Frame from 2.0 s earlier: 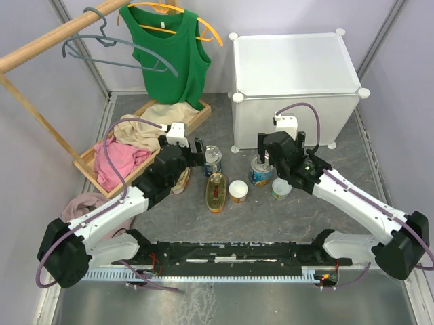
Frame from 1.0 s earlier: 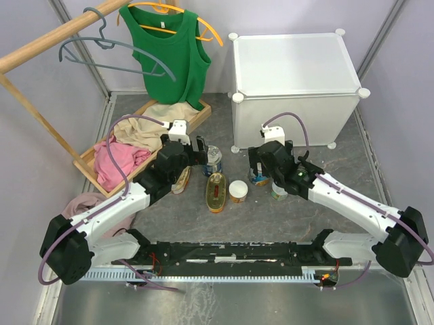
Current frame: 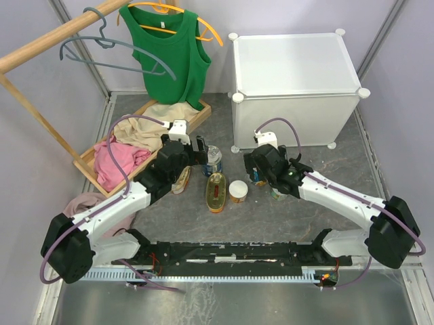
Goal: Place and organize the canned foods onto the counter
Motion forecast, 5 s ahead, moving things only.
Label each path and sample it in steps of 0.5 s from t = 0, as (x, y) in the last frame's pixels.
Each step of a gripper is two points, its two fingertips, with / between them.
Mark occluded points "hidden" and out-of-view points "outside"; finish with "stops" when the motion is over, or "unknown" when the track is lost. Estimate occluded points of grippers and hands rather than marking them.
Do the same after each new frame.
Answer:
light blue soup can: (260, 171) (260, 171) (260, 171) (260, 171) (259, 168) (257, 165) (257, 163) (257, 163) (258, 166) (260, 170) (260, 165)
robot's right gripper: (251, 172)/(274, 166) (251, 172)/(274, 166) (251, 173)/(274, 167) (252, 172)/(274, 167) (251, 167)/(272, 162) (248, 162)/(270, 159) (247, 157)/(268, 155) (246, 155)/(267, 153) (249, 161)/(270, 158) (250, 169)/(270, 163) (249, 168)/(271, 161)

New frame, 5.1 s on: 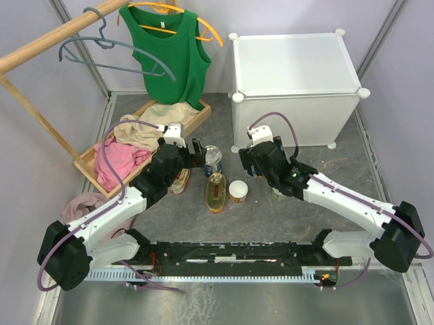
light blue soup can: (260, 163) (258, 137) (257, 111) (259, 85) (262, 68) (261, 63) (258, 61) stops
robot's right gripper: (248, 163)/(269, 155) (247, 139)/(272, 130) (244, 114)/(271, 104) (249, 87)/(277, 78) (253, 65)/(279, 60) (250, 61)/(275, 58) (248, 61)/(272, 58) (247, 60)/(271, 57) (246, 57)/(271, 55) (248, 55)/(274, 52) (251, 56)/(278, 53)

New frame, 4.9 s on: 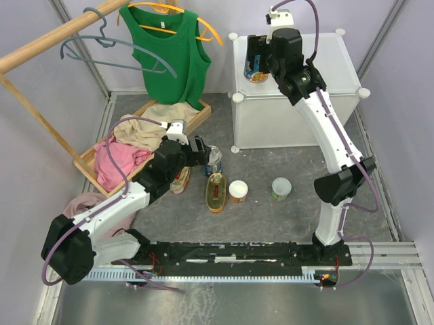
light blue soup can: (258, 60) (258, 60) (258, 60) (257, 59) (256, 54) (256, 53) (256, 51) (256, 45) (256, 41) stops
robot's left gripper: (189, 147)/(210, 148) (189, 148)/(210, 149) (190, 149)/(211, 150) (191, 149)/(212, 150) (191, 149)/(212, 150) (192, 149)/(213, 150) (193, 149)/(214, 150) (194, 149)/(214, 151) (195, 148)/(216, 149) (198, 146)/(218, 147) (197, 150)/(217, 151)
robot's right gripper: (251, 57)/(277, 55) (257, 63)/(284, 60) (268, 70)/(274, 69) (261, 73)/(265, 73) (256, 68)/(259, 67) (258, 67)/(262, 67) (259, 67)/(263, 66) (260, 61)/(265, 61) (257, 57)/(261, 57) (257, 63)/(262, 63) (258, 70)/(275, 68)

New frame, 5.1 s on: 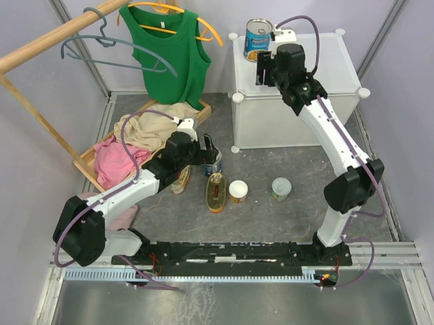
robot's left gripper: (197, 150)/(217, 151) (183, 148)/(204, 145) (175, 152)/(194, 146) (174, 152)/(193, 145) (173, 153)/(191, 145) stops
robot's right gripper: (258, 72)/(277, 70) (243, 113)/(263, 107) (229, 153)/(247, 144) (216, 165)/(234, 154) (210, 172)/(228, 160) (204, 170)/(222, 158) (203, 167)/(221, 156) stops

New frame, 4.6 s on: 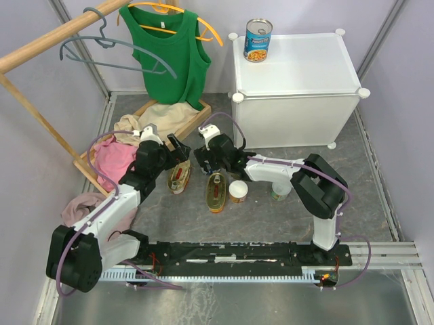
dark blue can: (212, 161) (212, 161) (211, 159) (209, 152) (209, 139) (210, 118) (224, 96) (240, 75) (251, 65) (256, 63) (260, 63)
robot's right gripper: (202, 163)/(219, 153) (203, 164)/(219, 153) (203, 163)/(219, 152) (200, 158)/(217, 146) (196, 140)/(215, 127) (198, 122)/(218, 107) (209, 99)/(232, 85) (229, 79)/(255, 67) (240, 66)/(266, 57) (246, 65)/(271, 59) (250, 64)/(275, 60)

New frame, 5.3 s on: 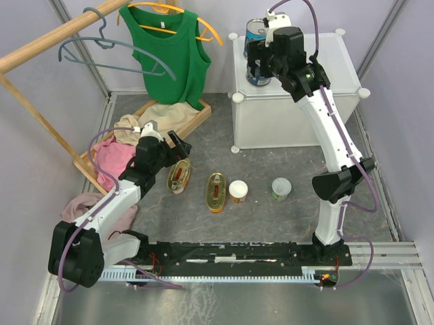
robot's right gripper: (249, 65)/(274, 61) (249, 65)/(274, 61) (248, 64)/(272, 60) (248, 63)/(272, 59) (248, 62)/(272, 59) (247, 62)/(272, 58) (247, 61)/(272, 58) (248, 60)/(274, 56) (249, 55)/(275, 52) (250, 53)/(276, 50) (259, 43)/(288, 40)

